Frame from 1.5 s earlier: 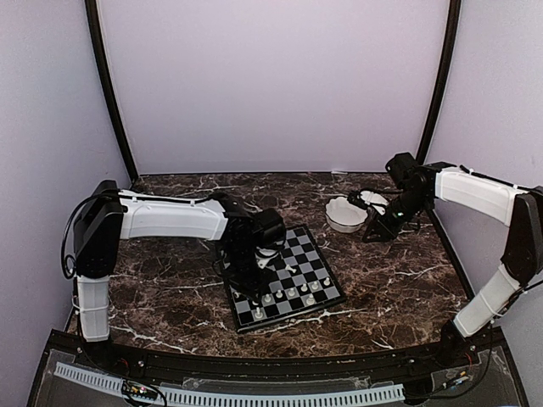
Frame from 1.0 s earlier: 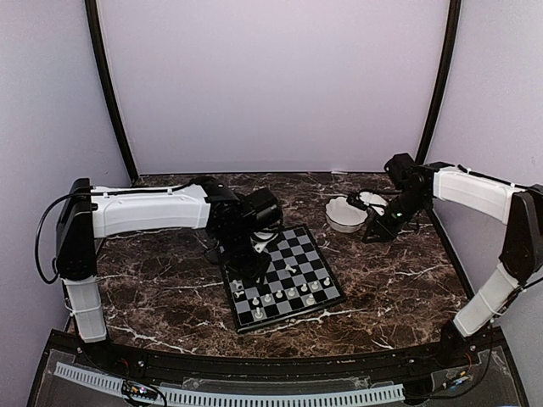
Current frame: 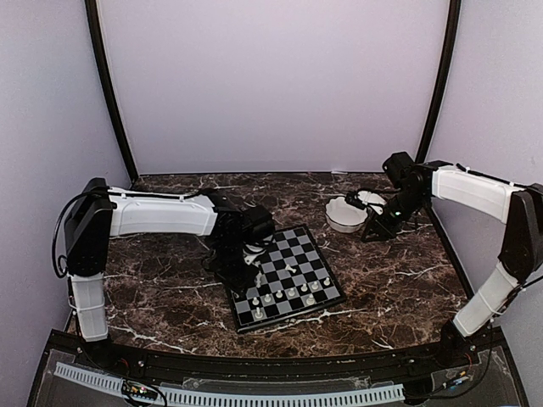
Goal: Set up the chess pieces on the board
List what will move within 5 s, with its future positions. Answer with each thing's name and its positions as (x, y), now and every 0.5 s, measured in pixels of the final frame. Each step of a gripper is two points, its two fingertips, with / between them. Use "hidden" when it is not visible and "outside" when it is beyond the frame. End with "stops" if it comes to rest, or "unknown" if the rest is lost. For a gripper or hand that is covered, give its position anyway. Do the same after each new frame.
white pawn: hidden hidden hidden (268, 234) (279, 222) (288, 214) (292, 212) (294, 212) hidden hidden (265, 207)
robot's left gripper: (235, 290)/(244, 296) (236, 295)/(242, 299) (239, 291)/(243, 295) (266, 233)/(271, 235) (277, 223)/(282, 225) (285, 217)/(289, 220) (288, 221)/(293, 224) (292, 218)/(297, 221) (294, 218)/(298, 221) (289, 215)/(298, 221) (238, 215)/(262, 229)
robot's right gripper: (363, 240)/(366, 232) (363, 240)/(367, 233) (358, 235)/(362, 227) (306, 201)/(309, 195) (294, 207)/(297, 205) (292, 212)/(294, 213) (297, 207)/(299, 210) (297, 211)/(298, 213) (297, 213)/(298, 215) (297, 213)/(297, 213) (297, 204)/(297, 204)

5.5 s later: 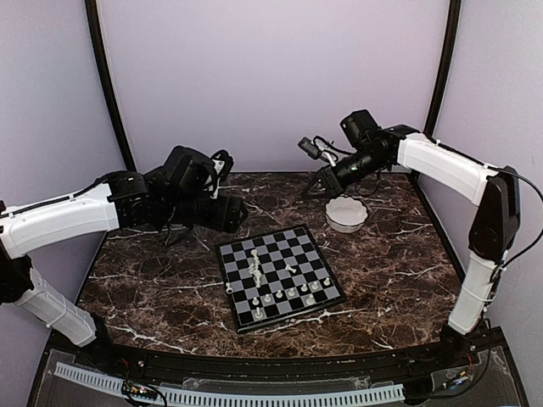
white pawn: (249, 200) (238, 193) (234, 192) (227, 193) (224, 191) (222, 190) (226, 193) (235, 195) (247, 198) (256, 202) (267, 206)
robot's left gripper: (220, 208)/(246, 213) (214, 186)/(238, 185) (210, 183)/(230, 179) (227, 191)/(241, 185) (219, 182)/(234, 173) (219, 184)/(232, 172) (226, 186)/(235, 175) (235, 194)/(243, 186) (245, 195)/(253, 188) (252, 198)/(260, 192) (267, 206)/(275, 200)
robot's right gripper: (303, 196)/(305, 195) (328, 184)/(333, 179) (341, 193)/(347, 185) (338, 202)/(343, 193) (334, 208)/(339, 201) (331, 214)/(336, 207) (329, 220)/(334, 214) (327, 217)/(332, 211) (327, 218)/(332, 212) (328, 219)/(333, 213) (329, 215)/(334, 208)

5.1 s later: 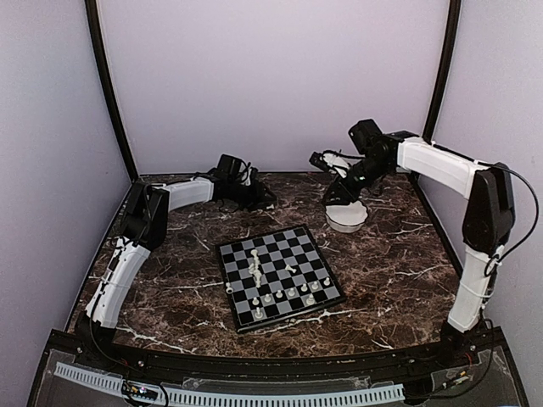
white pawn: (270, 207) (268, 211) (264, 213) (261, 214) (259, 213) (259, 213) (258, 214) (258, 214) hidden hidden hidden
robot's left gripper: (268, 206)/(275, 200) (272, 207)/(279, 201) (252, 193)/(262, 184) (226, 184)/(236, 174) (225, 196)/(235, 188) (252, 206)/(264, 202) (255, 213)/(267, 211) (256, 215)/(264, 214) (256, 216)/(263, 216) stops
robot's right gripper: (323, 204)/(327, 197) (308, 209)/(311, 203) (275, 216)/(280, 210) (261, 208)/(268, 205) (257, 204)/(264, 202) (308, 163)/(315, 162) (316, 180)/(323, 180) stops

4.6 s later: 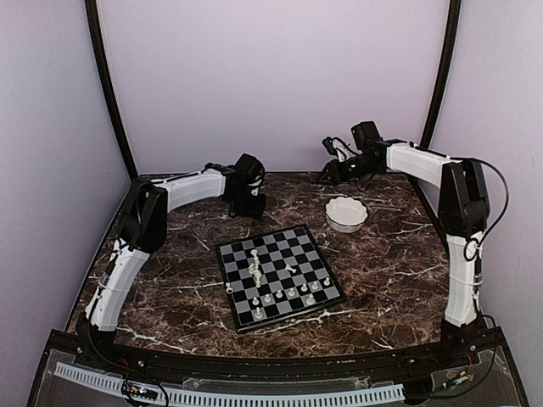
white pawn: hidden hidden (274, 207) (279, 208) (284, 209) (288, 210) (288, 210) (288, 210) (288, 210) (288, 212) (289, 218)
robot's left gripper: (257, 217)/(262, 217) (257, 219)/(261, 219) (270, 211)/(273, 211) (283, 217)/(286, 217) (286, 214)/(289, 215) (287, 215)/(290, 215) (287, 214)/(290, 215) (287, 213)/(290, 214) (287, 213)/(289, 213) (285, 211)/(293, 212) (254, 185)/(264, 184)
robot's right gripper: (317, 181)/(323, 181) (317, 183)/(323, 183) (302, 199)/(305, 200) (292, 202)/(293, 208) (292, 209)/(295, 215) (292, 209)/(293, 213) (292, 209)/(293, 212) (291, 208)/(292, 211) (291, 208)/(291, 210) (291, 212)/(291, 213) (292, 215)/(293, 215)

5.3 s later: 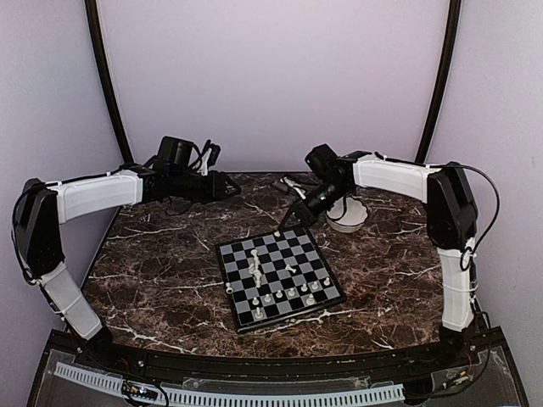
white pawn: (277, 233) (252, 284) (243, 295) hidden hidden (243, 305) stops
robot's left gripper: (229, 194)/(241, 191) (209, 187)/(221, 183) (201, 193)/(213, 188) (198, 195)/(211, 190) (195, 192)/(208, 187) (197, 194)/(210, 189) (185, 235)/(199, 228) (228, 275)/(241, 270) (233, 286)/(247, 281) (224, 289)/(241, 284) (225, 292)/(237, 289)
robot's right gripper: (280, 230)/(281, 229) (254, 282)/(254, 280) (243, 294)/(243, 292) (240, 305)/(239, 303) (243, 306)/(242, 303) (247, 310)/(245, 299) (251, 271)/(249, 258) (308, 216)/(311, 205) (309, 221)/(312, 213) stops

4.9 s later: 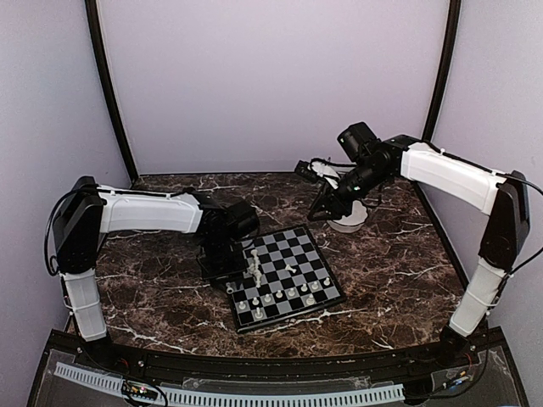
white rook: (229, 288) (230, 288) (227, 283) hidden hidden hidden hidden hidden (334, 259) (335, 277) (334, 290)
robot's left gripper: (225, 291)/(238, 288) (226, 293)/(236, 291) (224, 286)/(231, 285) (261, 253)/(268, 255) (295, 240)/(301, 243) (299, 238)/(305, 241) (298, 236)/(304, 239) (279, 240)/(294, 247) (243, 237)/(261, 240) (235, 241)/(262, 243) (209, 254)/(247, 247)
robot's right gripper: (310, 219)/(312, 210) (310, 221)/(313, 212) (310, 221)/(313, 213) (303, 219)/(306, 213) (300, 224)/(300, 225) (300, 225)/(300, 226) (301, 226)/(300, 226) (303, 227)/(303, 226) (331, 250)/(331, 247) (340, 279)/(339, 276) (332, 289)/(332, 285)

